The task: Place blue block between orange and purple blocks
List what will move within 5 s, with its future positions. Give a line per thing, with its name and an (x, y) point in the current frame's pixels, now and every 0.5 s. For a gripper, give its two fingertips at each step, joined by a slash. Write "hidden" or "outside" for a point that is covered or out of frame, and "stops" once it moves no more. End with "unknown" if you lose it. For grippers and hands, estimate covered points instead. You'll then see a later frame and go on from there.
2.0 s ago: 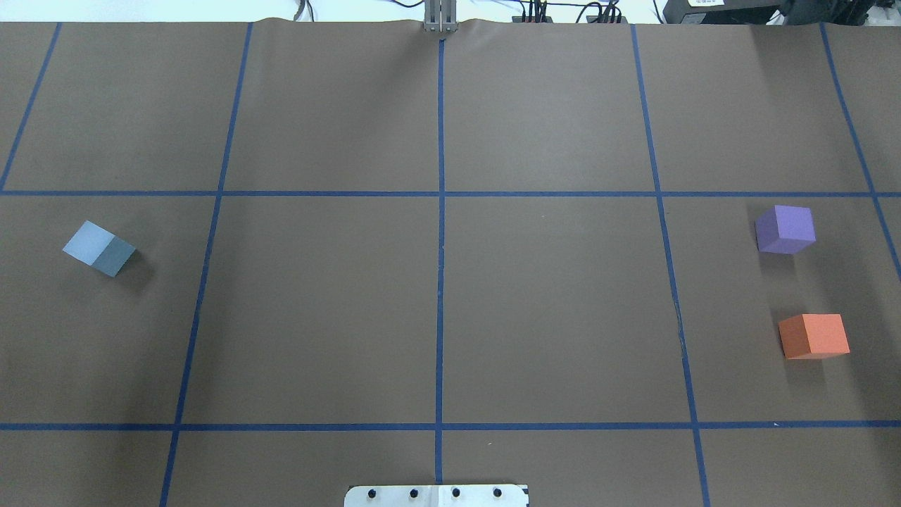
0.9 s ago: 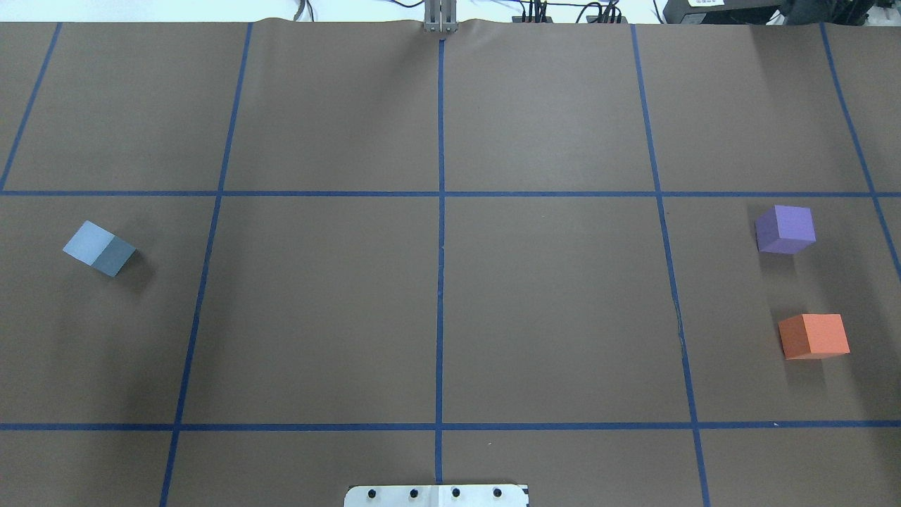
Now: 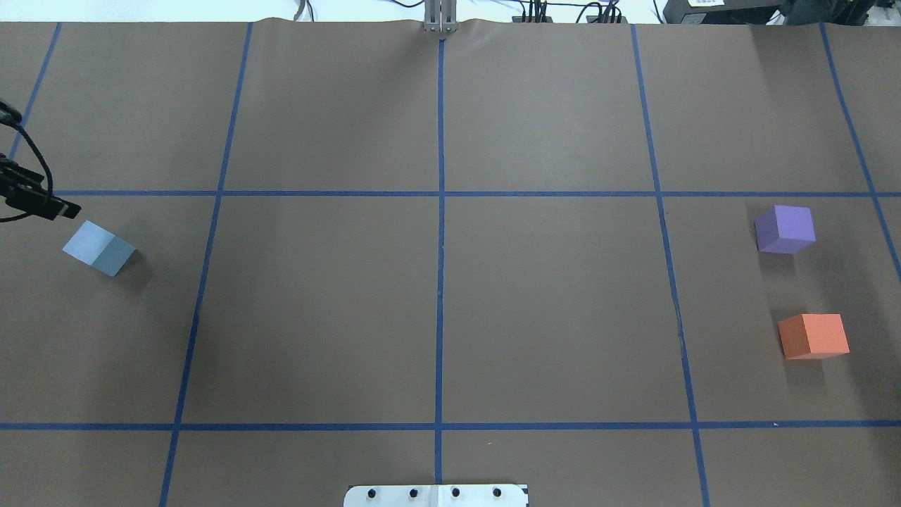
light blue block: (99, 248) (99, 248) (99, 248) (102, 249) (107, 249) (140, 227) (276, 215) (389, 250) (432, 252) stops
robot's left gripper: (36, 182)/(70, 210) (66, 212)/(101, 240) (73, 225)/(111, 249) (85, 243)/(122, 265) (96, 250)/(128, 269) (136, 230)/(163, 244) (264, 219)/(295, 225) (381, 258)/(416, 261) (417, 261)/(451, 263) (413, 245)/(464, 249) (352, 187)/(405, 200)

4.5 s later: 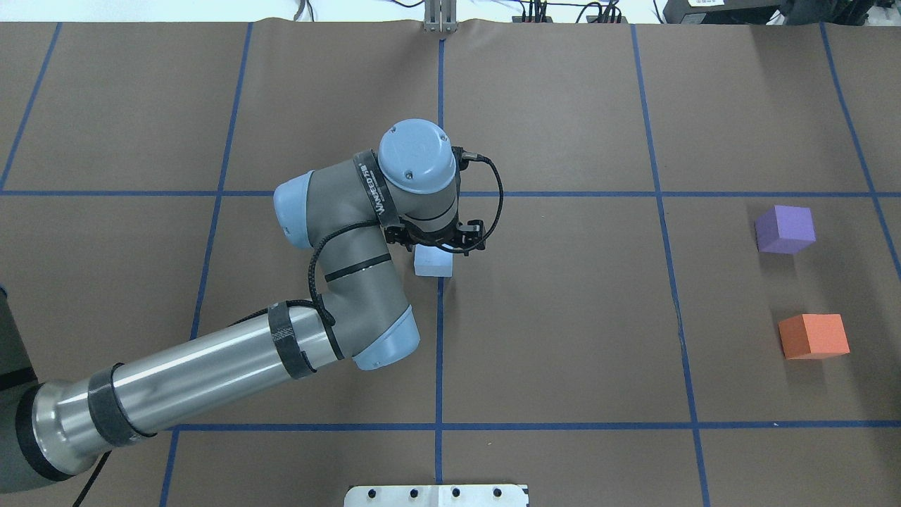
light blue block: (434, 254) (434, 254) (434, 254) (434, 254) (434, 254) (434, 254) (435, 254) (443, 247) (521, 227) (667, 207) (761, 240)
robot's left gripper: (413, 246)/(464, 251) (356, 190)/(410, 202) (226, 92)/(276, 115) (36, 72)/(91, 93) outside outside outside outside stops
robot's right gripper: outside outside (820, 130)/(865, 123) (611, 151)/(666, 147) (476, 197)/(534, 195) (417, 227)/(470, 226) (406, 248)/(458, 246) (416, 257)/(454, 254) (486, 225)/(521, 222) (638, 213)/(675, 206) (729, 245)/(764, 238)

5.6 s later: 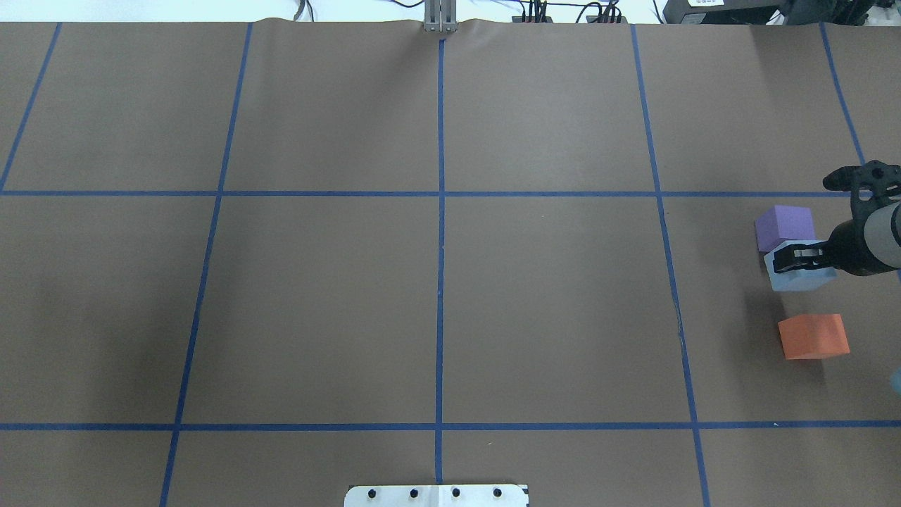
robot's right gripper: (770, 268)/(806, 267) (777, 274)/(811, 274) (777, 276)/(810, 276) (771, 275)/(805, 275) (764, 269)/(814, 269) (825, 240)/(877, 237) outside outside outside stops

